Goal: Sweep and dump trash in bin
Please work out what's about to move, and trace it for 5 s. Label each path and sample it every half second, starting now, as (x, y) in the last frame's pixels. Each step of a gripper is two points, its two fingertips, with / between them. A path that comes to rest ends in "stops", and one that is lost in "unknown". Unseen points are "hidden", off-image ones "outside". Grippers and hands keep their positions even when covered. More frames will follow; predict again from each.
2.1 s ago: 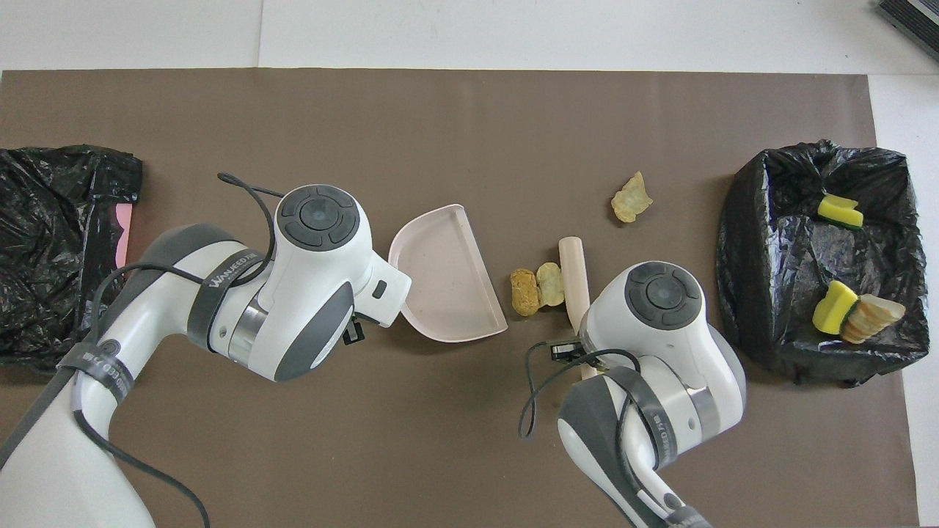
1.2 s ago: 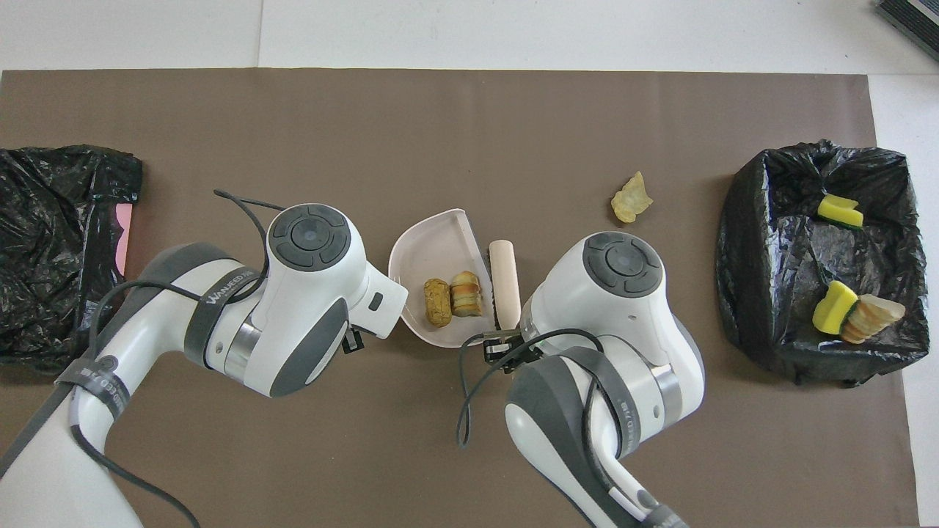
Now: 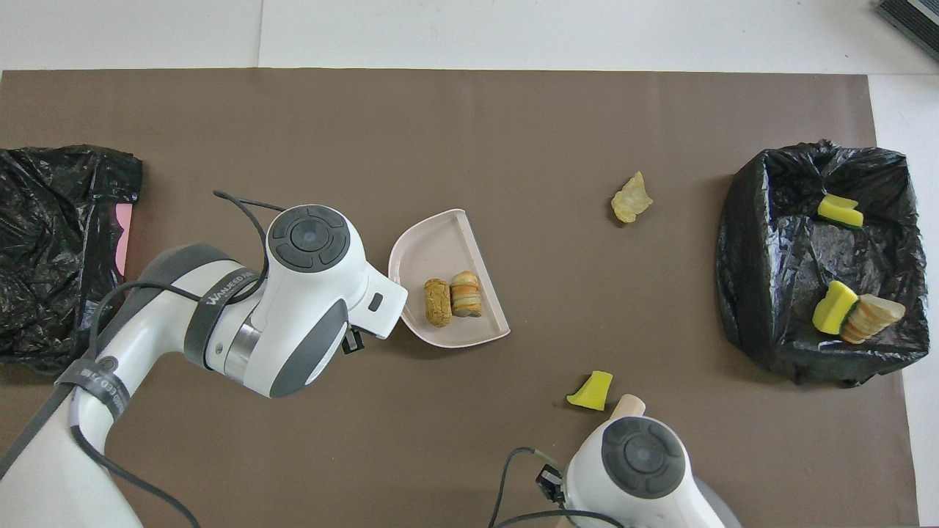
beige dustpan: (428, 283) (428, 283) (428, 283) (428, 283) (428, 279) (429, 271) (429, 262) (427, 268) (425, 273) (425, 273) (421, 266)
beige hand brush: (602, 469) (564, 425) (551, 366) (516, 360) (561, 326) (649, 260) (695, 208) (643, 218) (565, 249) (498, 288) (530, 284)
brown nugget: (437, 302) (437, 302) (437, 302) (423, 301) (417, 297) (421, 288) (423, 280) (421, 287) stops
striped croissant piece: (467, 293) (467, 293) (467, 293) (451, 291) (445, 285) (449, 274) (451, 264) (448, 269) (444, 275) (439, 275) (437, 264)
yellow sponge piece: (591, 392) (573, 346) (522, 307) (472, 300) (466, 301) (477, 296) (479, 284) (477, 290) (472, 297) (463, 304) (459, 296)
pale yellow food scrap: (631, 198) (631, 198) (631, 198) (631, 198) (631, 198) (631, 198) (631, 198) (606, 206) (532, 234) (463, 269) (465, 258)
robot's right gripper: (585, 516)/(570, 506) (553, 470)/(539, 461) (559, 398)/(545, 397) (519, 398)/(505, 402) (591, 367)/(577, 371) (679, 293)/(663, 299) (717, 232)/(702, 237) (673, 241)/(659, 246) (589, 273)/(575, 277) (506, 326)/(493, 330) (558, 310)/(545, 314)

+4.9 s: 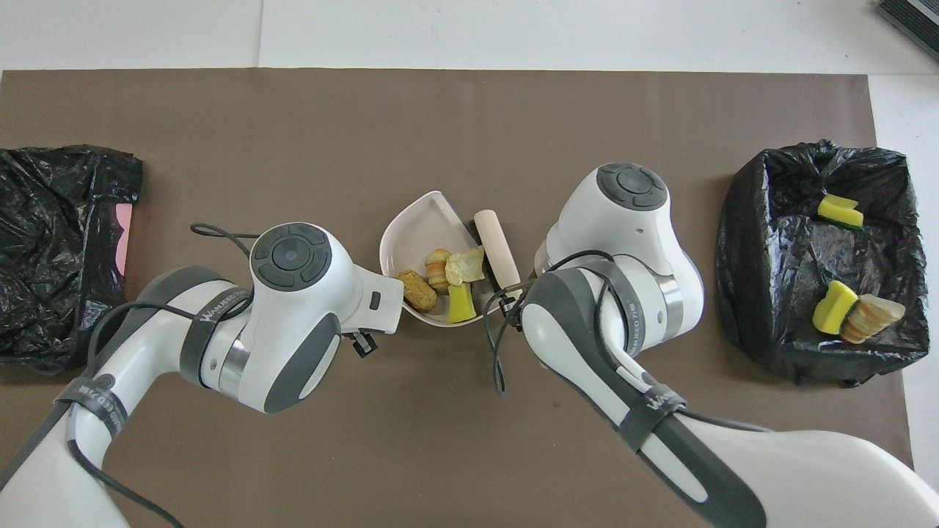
beige dustpan: (423, 271) (416, 252) (360, 201) (211, 199) (59, 202) (12, 246) hidden hidden hidden hidden hidden
beige hand brush: (514, 289) (576, 271) (566, 299) (501, 362) (438, 413) (423, 418) stops
brown nugget: (417, 290) (409, 271) (354, 228) (204, 229) (40, 236) hidden hidden hidden hidden (3, 296) (4, 289)
striped croissant piece: (439, 270) (433, 250) (379, 198) (229, 195) (68, 198) hidden hidden hidden (7, 258) (3, 267) (2, 270)
yellow sponge piece: (459, 302) (458, 279) (411, 228) (266, 217) (106, 214) (2, 260) hidden hidden (9, 293) (10, 326) (9, 326)
pale yellow food scrap: (465, 265) (464, 238) (411, 178) (264, 166) (104, 164) (4, 194) hidden hidden (47, 299) stops
robot's left gripper: (358, 331)/(348, 316) (357, 318)/(345, 304) (299, 288)/(283, 275) (129, 286)/(108, 277) outside outside outside outside outside outside outside
robot's right gripper: (529, 322)/(515, 326) (602, 299)/(588, 304) (586, 340)/(570, 342) (512, 422)/(495, 423) (449, 458)/(433, 458) (437, 460)/(415, 462) (469, 447)/(407, 449) (556, 390)/(486, 404) (666, 322)/(592, 342) (759, 286)/(682, 301) (844, 265)/(762, 269)

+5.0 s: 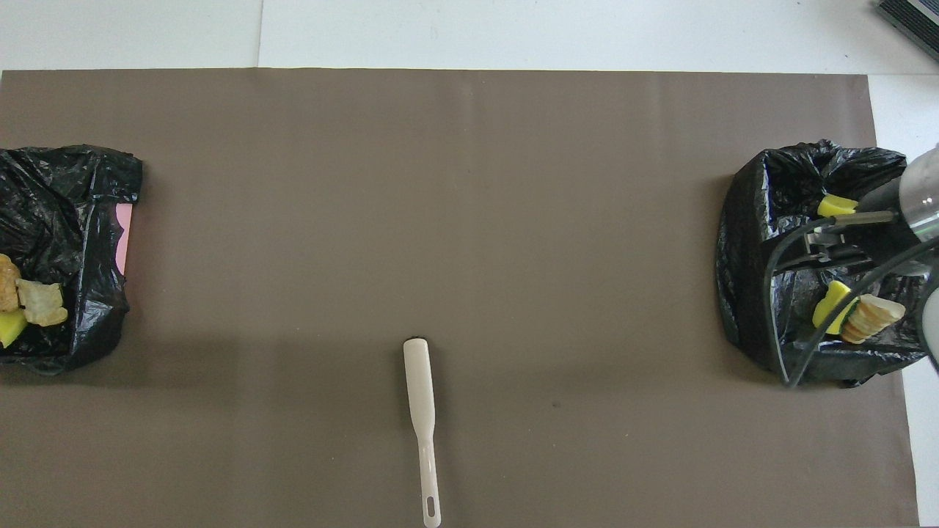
beige dustpan: hidden (26, 192) (81, 129) (256, 133) (406, 169) (449, 190) (452, 198) stops
robot's left gripper: outside outside outside (242, 235)/(219, 232) (410, 258)/(391, 257) (446, 281)/(427, 279) (458, 289)/(439, 288) (460, 272)/(409, 274) (364, 240)/(306, 248) (242, 253)/(178, 261) (141, 268)/(76, 272)
robot's right gripper: (849, 264)/(768, 267) outside/(858, 235) outside/(892, 230) outside/(881, 234) outside/(859, 237) outside/(858, 242) outside/(858, 246) outside/(856, 246) outside/(853, 246) stops

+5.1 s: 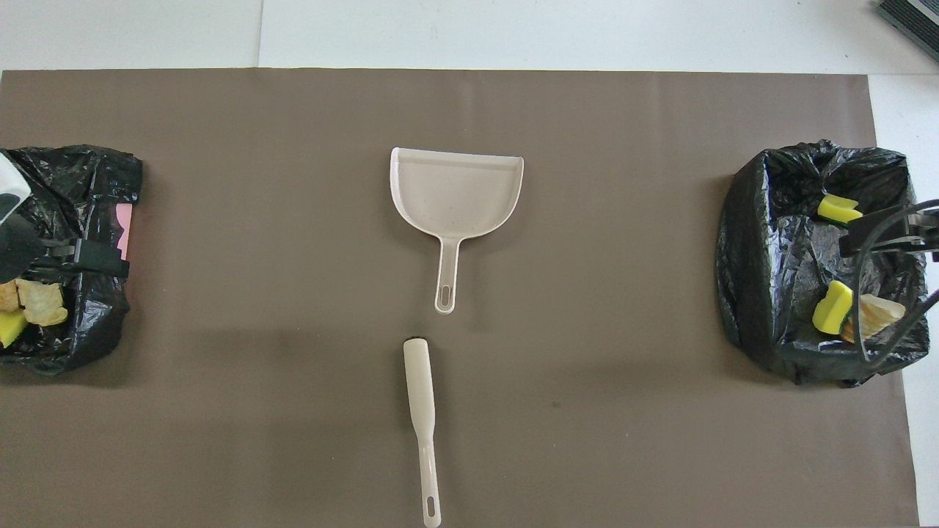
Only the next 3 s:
robot's left gripper: (123, 269)/(55, 272) (33, 223)/outside (22, 223)/outside (26, 235)/outside (26, 244)/outside (20, 249)/outside (24, 255)/outside

